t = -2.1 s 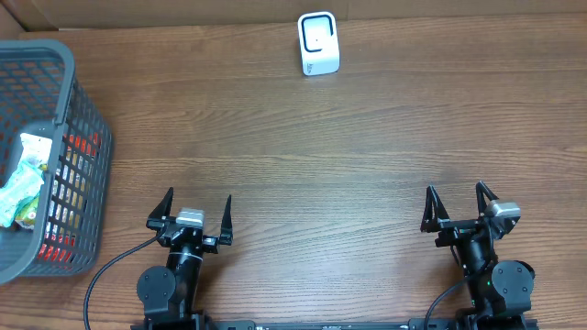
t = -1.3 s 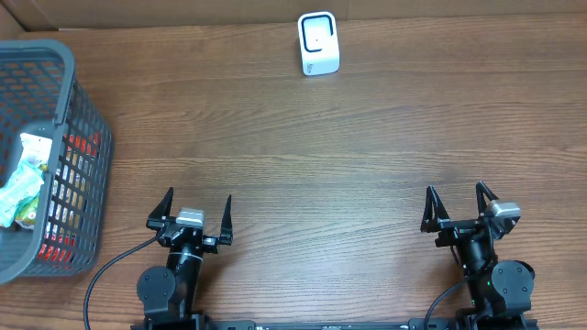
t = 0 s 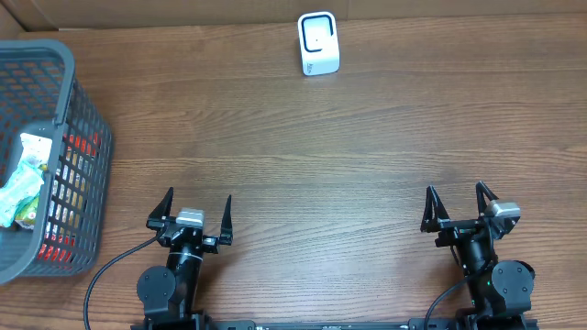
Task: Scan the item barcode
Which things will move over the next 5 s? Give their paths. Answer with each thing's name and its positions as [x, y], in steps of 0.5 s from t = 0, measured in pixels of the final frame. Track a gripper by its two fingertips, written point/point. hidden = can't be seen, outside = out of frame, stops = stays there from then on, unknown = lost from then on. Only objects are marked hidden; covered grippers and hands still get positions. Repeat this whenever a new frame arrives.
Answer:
robot's left gripper: [175, 190]/[225, 198] [175, 190]/[225, 198] [175, 190]/[225, 198] [175, 190]/[225, 198] [175, 190]/[225, 198] [173, 191]/[223, 197] [165, 187]/[218, 192] [154, 186]/[211, 191] [159, 159]/[216, 169] [159, 126]/[215, 137] [149, 101]/[205, 103]

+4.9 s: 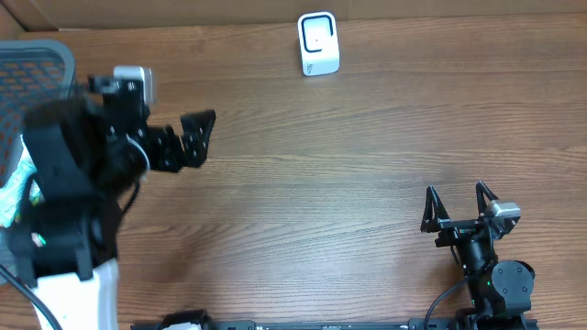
spaghetti pack with orange ends: hidden hidden [66, 197] [66, 197] [66, 197] [66, 197] [65, 196] [55, 189] [32, 132] [53, 151] [66, 181]
white tube with gold cap: [25, 179] hidden [25, 179] [25, 179] [25, 179] [25, 179] [23, 178] hidden hidden [11, 182] [11, 182]
robot's left gripper: [152, 110]/[208, 114] [134, 99]/[188, 92] outside/[26, 132] outside/[11, 156] [14, 209]/[51, 178] [42, 213]/[74, 190] [58, 215]/[85, 197] [66, 198]/[67, 197] [21, 113]/[21, 113] outside outside/[1, 112]

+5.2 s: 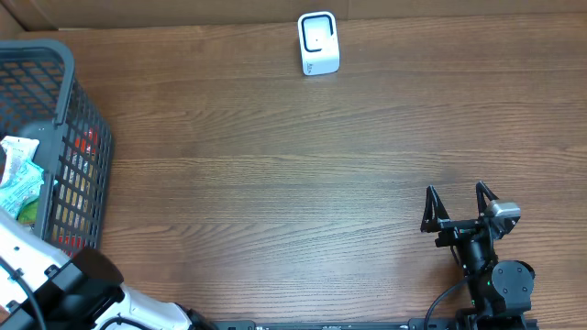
spaghetti pack with orange ends: [72, 192] [72, 194] [72, 194] [72, 194] [71, 194] [67, 192] [41, 160] [22, 108] [111, 90] [225, 113] [281, 164]
robot's left gripper: outside outside/[14, 169] [13, 204]/[41, 180] [40, 197]/[76, 177] [57, 204]/[91, 186] [76, 187]/[79, 185] [53, 171]/[57, 169] outside/[3, 89] [109, 47]/[114, 47] [245, 102]/[249, 102] [284, 161]/[287, 161]

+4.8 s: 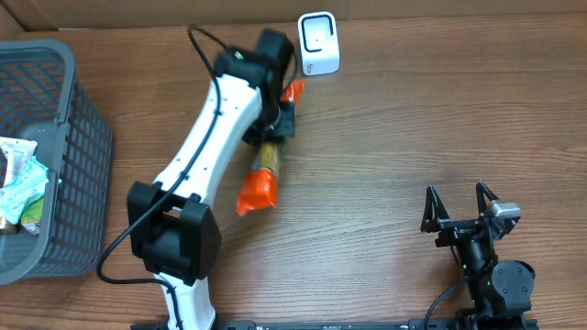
spaghetti pack with orange ends: [271, 148] [296, 187] [300, 189] stops
teal packet: [21, 189] [21, 189] [21, 189] [21, 189] [21, 189] [21, 189] [21, 189] [21, 189] [21, 189] hidden [23, 174]
robot's left gripper: [273, 142]/[277, 141] [282, 171]/[306, 168] [247, 113]/[283, 105] [65, 102]/[106, 71] outside outside/[13, 141] outside/[36, 151] [9, 189]/[55, 165] [5, 193]/[53, 172] [13, 196]/[47, 183] [40, 183]/[40, 183]

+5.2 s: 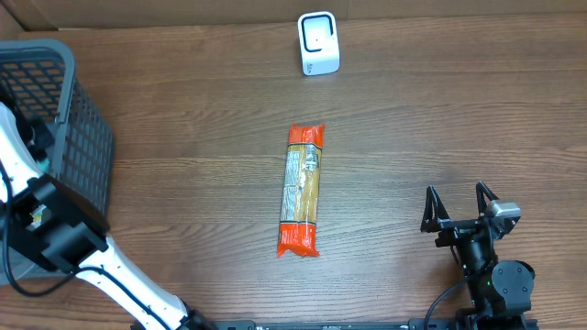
teal packet: [23, 174] hidden hidden [237, 146] [265, 177] [260, 178] stops
robot's left gripper: [34, 160]/[34, 160] outside [208, 82]/[209, 82] [266, 156]/[266, 156] [260, 168]/[291, 165] [129, 106]/[185, 83] outside/[16, 146] outside/[32, 175] [9, 215]/[57, 192] [29, 221]/[71, 201] [51, 213]/[53, 212]

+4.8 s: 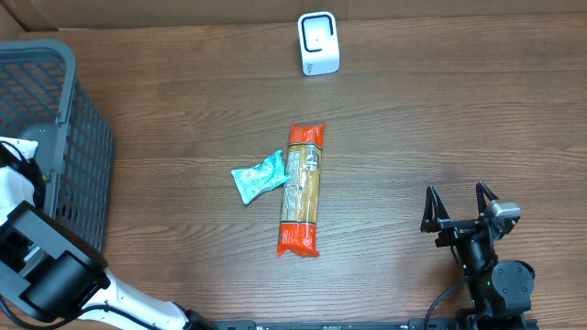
green and yellow pouch: hidden hidden hidden [106, 93] [222, 139] [225, 156] [228, 173] [229, 180] stops
robot's left gripper: [45, 218]/[57, 211] [56, 188]/[57, 188] outside [129, 122]/[130, 122] [223, 160]/[224, 159] [225, 182]/[238, 180] [215, 147]/[239, 143] [72, 108]/[118, 81] outside/[11, 125] outside/[16, 144] outside/[31, 158]

